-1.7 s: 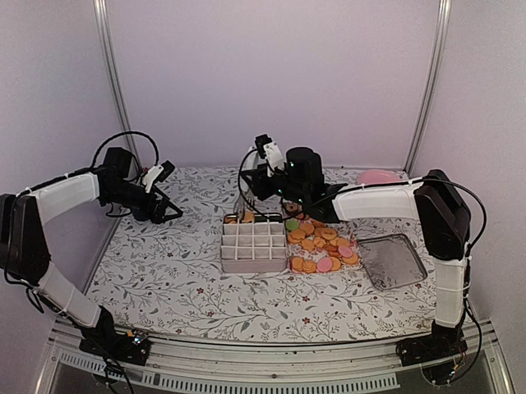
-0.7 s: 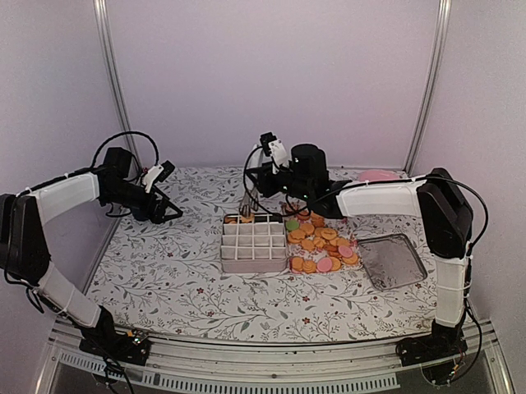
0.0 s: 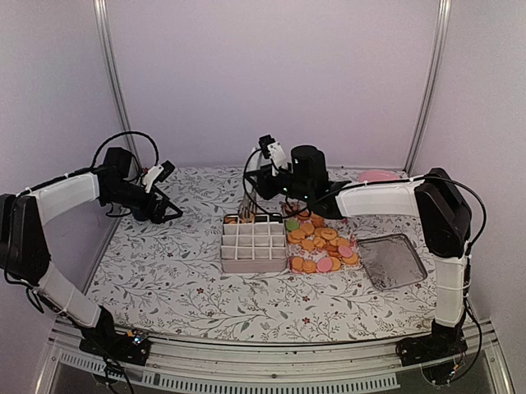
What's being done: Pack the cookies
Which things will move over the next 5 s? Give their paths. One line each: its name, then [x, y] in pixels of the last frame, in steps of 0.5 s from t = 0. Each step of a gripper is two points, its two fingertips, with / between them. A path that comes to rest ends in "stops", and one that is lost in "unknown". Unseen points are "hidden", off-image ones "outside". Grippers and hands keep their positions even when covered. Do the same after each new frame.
white-handled metal tongs: [250, 185] [250, 187] [249, 188] [256, 189] [293, 188] [326, 188] stops
robot's right gripper: [246, 176]/[255, 172] [246, 176]/[254, 172] [244, 177]/[251, 173] [243, 183]/[249, 179] [272, 159]/[278, 155] [323, 175]/[334, 173] [322, 173]/[333, 172] [321, 169]/[333, 168] stops

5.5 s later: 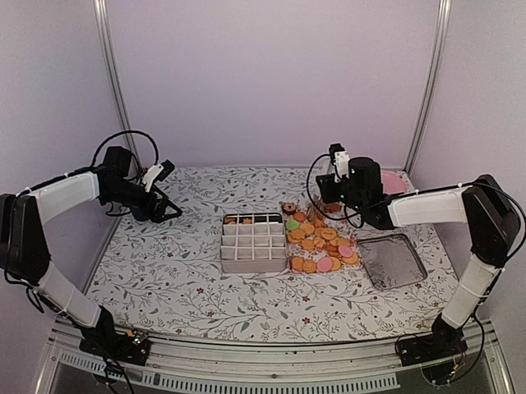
white-handled metal tongs: [322, 190] [323, 193] [325, 193] [319, 185] [313, 177] [305, 172] [285, 180] [265, 187] [265, 187] [268, 183] [288, 178]
small orange cookie: [317, 222] [318, 222] [319, 222] [311, 213] [304, 205] [295, 199] [278, 207] [262, 215] [261, 219] stops
robot's right gripper: [316, 179]/[327, 177] [318, 178]/[329, 176] [321, 178]/[332, 176] [324, 184]/[336, 182] [326, 180]/[335, 178] [292, 154]/[302, 152] [261, 172]/[270, 169] [258, 177]/[268, 172] [256, 176]/[268, 171] [261, 168]/[269, 165] [292, 146]/[301, 143]

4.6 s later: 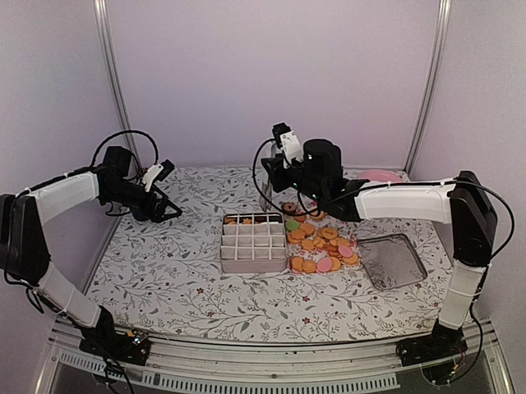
white-handled metal tongs: [269, 176] [296, 179] [323, 181] [317, 183] [310, 184] [307, 186] [309, 191] stops
robot's right gripper: [263, 161]/[271, 158] [314, 149]/[322, 148] [321, 164]/[330, 163] [304, 163]/[313, 161] [299, 170]/[311, 167] [297, 172]/[305, 169] [307, 178]/[314, 175] [309, 176]/[317, 174] [305, 173]/[317, 169] [303, 177]/[314, 173] [303, 178]/[310, 175]

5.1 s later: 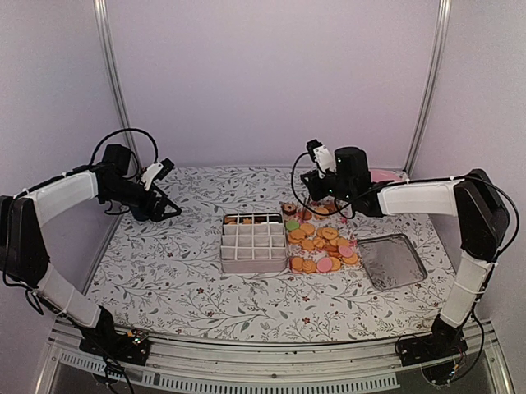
white-handled metal tongs: [311, 188] [304, 191] [298, 195] [298, 196] [298, 195] [296, 197] [295, 198] [298, 199] [300, 199] [302, 193] [303, 185]
round green cookie: [292, 224] [292, 224] [293, 224] [294, 224] [294, 224] [293, 224] [293, 223] [295, 222] [297, 221] [299, 220] [302, 218]
robot's right gripper: [302, 177]/[308, 174] [294, 175]/[300, 173] [287, 183]/[295, 178] [288, 184]/[296, 179] [287, 181]/[296, 176] [281, 185]/[288, 179] [283, 184]/[290, 177] [288, 190]/[297, 182] [293, 191]/[303, 183] [296, 185]/[303, 180] [298, 175]/[303, 171]

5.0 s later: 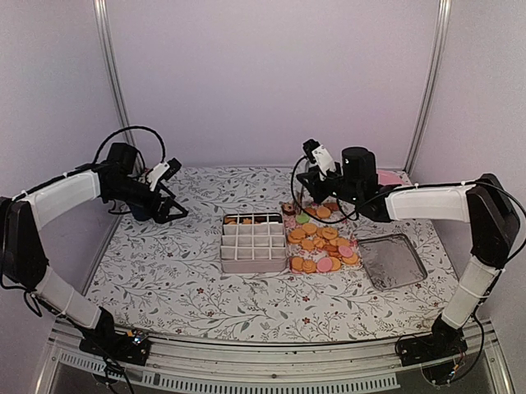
white-handled metal tongs: [303, 186] [294, 172] [263, 178] [262, 192] [257, 186] [253, 179] [248, 178] [243, 178] [239, 177] [234, 169] [234, 160]
robot's left gripper: [175, 198]/[187, 214] [216, 193]/[222, 210] [235, 199]/[237, 211] [235, 210]/[234, 217] [236, 219]/[235, 222] [238, 214]/[235, 215] [237, 214]/[236, 214] [237, 218]/[236, 218] [232, 215]/[232, 215] [227, 205]/[227, 205] [230, 198]/[230, 198]
robot's right gripper: [298, 177]/[303, 173] [295, 159]/[299, 156] [273, 160]/[276, 158] [266, 169]/[269, 171] [260, 161]/[263, 163] [256, 154]/[259, 156] [252, 153]/[254, 155] [245, 154]/[247, 155] [252, 162]/[256, 163] [248, 171]/[251, 169] [236, 170]/[240, 169]

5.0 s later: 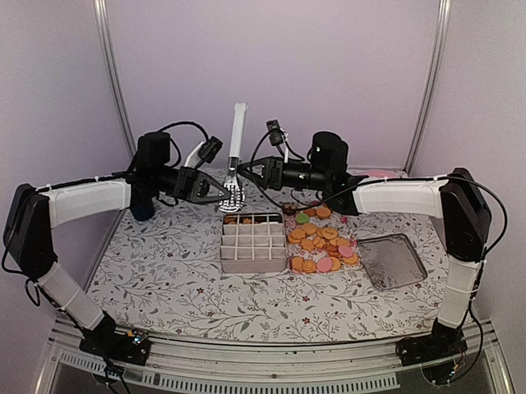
white-handled metal tongs: [234, 159] [231, 166] [239, 163] [241, 168] [240, 179] [240, 184] [246, 180] stops
robot's left gripper: [230, 196]/[230, 196] [230, 205]/[230, 205] [230, 205]/[230, 205] [227, 213]/[227, 213] [226, 217]/[226, 217] [224, 223]/[224, 223] [231, 215]/[231, 215] [232, 218]/[232, 218] [231, 220]/[231, 220] stops
robot's right gripper: [236, 171]/[240, 169] [227, 163]/[228, 162] [241, 157]/[242, 157] [248, 163]/[248, 163] [252, 167]/[260, 160] [275, 158]/[286, 141] [258, 167]/[262, 153] [248, 169]/[251, 158] [248, 168]/[250, 160] [250, 171]/[254, 159] [254, 169]/[258, 162]

